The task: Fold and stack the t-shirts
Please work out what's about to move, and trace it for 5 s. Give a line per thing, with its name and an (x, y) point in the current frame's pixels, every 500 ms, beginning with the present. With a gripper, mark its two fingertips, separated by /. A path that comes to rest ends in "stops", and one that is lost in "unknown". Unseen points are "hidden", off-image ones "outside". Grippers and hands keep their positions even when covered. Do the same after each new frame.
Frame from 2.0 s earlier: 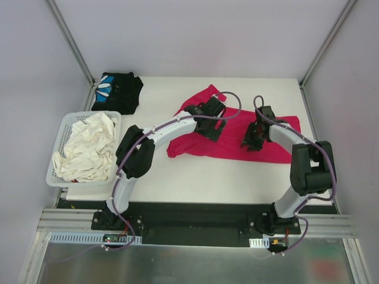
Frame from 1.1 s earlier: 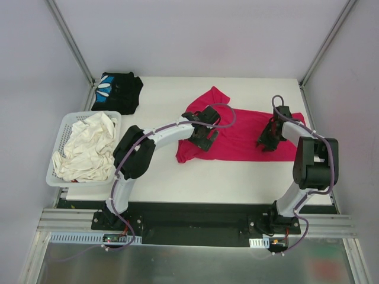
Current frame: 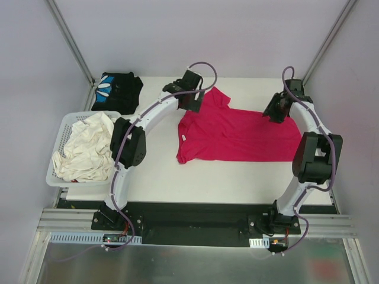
robot's left gripper: (177, 104)/(194, 109) (178, 104)/(195, 109) (185, 108)/(201, 115) (203, 102)/(215, 110) (201, 101)/(214, 109) (200, 93)/(213, 101) (200, 90)/(214, 98) (201, 87)/(215, 94) (200, 88)/(214, 96) (199, 90)/(213, 98) (199, 92)/(213, 99)
robot's right gripper: (264, 116)/(270, 120) (267, 120)/(272, 124) (277, 120)/(282, 124) (282, 122)/(288, 126) (295, 117)/(301, 122) (301, 112)/(307, 116) (304, 114)/(310, 118) (303, 116)/(309, 120) (303, 117)/(306, 119) (302, 121)/(305, 123) (304, 123)/(304, 123)

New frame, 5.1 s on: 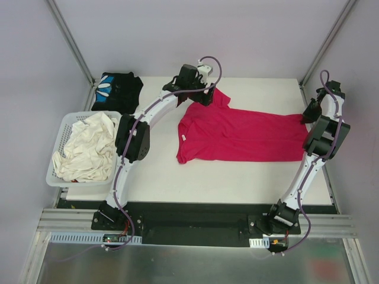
red t-shirt: (238, 131) (238, 131) (238, 132) (237, 133) (236, 133) (236, 133) (236, 133) (236, 133) (232, 136) (220, 144) (211, 147)
robot's left gripper: (198, 93)/(212, 101) (199, 100)/(210, 105) (193, 110)/(206, 115) (185, 117)/(198, 121) (176, 121)/(191, 124) (200, 130)/(214, 137) (200, 143)/(213, 151) (203, 148)/(216, 155) (199, 151)/(213, 155) (180, 161)/(196, 163) (163, 163)/(181, 164)
robot's right gripper: (304, 123)/(304, 123) (301, 125)/(301, 125) (298, 127)/(300, 127) (301, 120)/(304, 122) (284, 120)/(287, 122) (246, 128)/(250, 129) (247, 123)/(251, 125) (252, 115)/(256, 118) (265, 105)/(269, 107) (267, 105)/(271, 108) (259, 120)/(263, 123)

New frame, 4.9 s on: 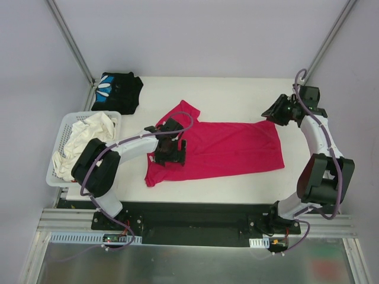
robot's left gripper: (165, 164)/(182, 164) (164, 155)/(182, 155) (164, 145)/(182, 147) (163, 141)/(181, 143) (161, 137)/(180, 140) (162, 138)/(180, 141) (162, 140)/(180, 142) (162, 140)/(180, 143) (161, 139)/(179, 142) (165, 133)/(183, 136) (171, 118)/(188, 122)
robot's right gripper: (262, 115)/(267, 118) (256, 143)/(260, 146) (253, 149)/(258, 152) (251, 152)/(255, 156) (257, 164)/(261, 168) (260, 165)/(265, 169) (258, 151)/(263, 154) (257, 145)/(262, 148) (261, 167)/(266, 170) (264, 141)/(270, 144) (269, 135)/(274, 138)

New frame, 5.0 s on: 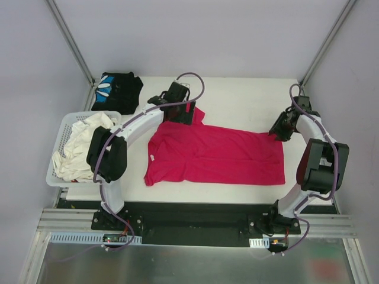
robot's left gripper: (170, 117)/(188, 121) (164, 108)/(181, 111) (166, 109)/(182, 113) (167, 106)/(184, 110) (168, 107)/(184, 110) (168, 105)/(184, 109) (167, 105)/(184, 109) (168, 105)/(184, 109) (170, 109)/(185, 112) (179, 104)/(192, 108) (182, 100)/(193, 104)
robot's right gripper: (270, 135)/(275, 139) (273, 135)/(278, 139) (276, 131)/(281, 135) (277, 131)/(281, 135) (277, 131)/(281, 135) (279, 132)/(282, 135) (276, 131)/(280, 134) (274, 131)/(276, 132) (274, 133)/(274, 133) stops

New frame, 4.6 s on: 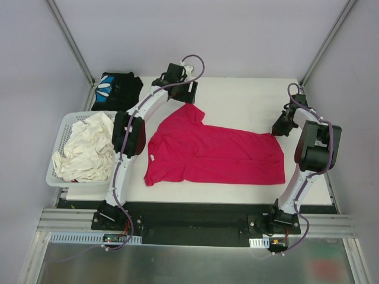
robot's left gripper: (181, 98)/(194, 101) (182, 103)/(192, 106) (183, 103)/(191, 106) (183, 98)/(192, 102) (180, 102)/(187, 105) (181, 97)/(189, 102) (189, 101)/(197, 105) (184, 101)/(192, 105) (182, 105)/(190, 109) (184, 108)/(187, 109) (184, 108)/(186, 109)

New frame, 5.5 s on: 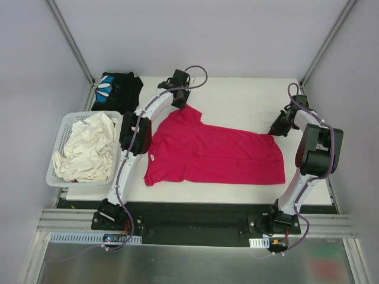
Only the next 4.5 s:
red t-shirt: (210, 153) (211, 152) (211, 152) (211, 153) (212, 156) (212, 158) (213, 160) stops
robot's left gripper: (181, 107)/(182, 108) (179, 101)/(180, 101) (176, 106)/(177, 107) (171, 108)/(172, 108) (177, 116)/(177, 117) (172, 122)/(173, 122) (166, 133)/(167, 134) (165, 134)/(165, 134) (162, 139)/(163, 139) (165, 144)/(166, 144)
robot's right gripper: (269, 134)/(269, 134) (270, 131)/(270, 131) (274, 127)/(274, 127) (275, 132)/(275, 132) (276, 136)/(276, 136) (275, 142)/(275, 142) (277, 146)/(277, 146) (280, 149)/(280, 149) stops

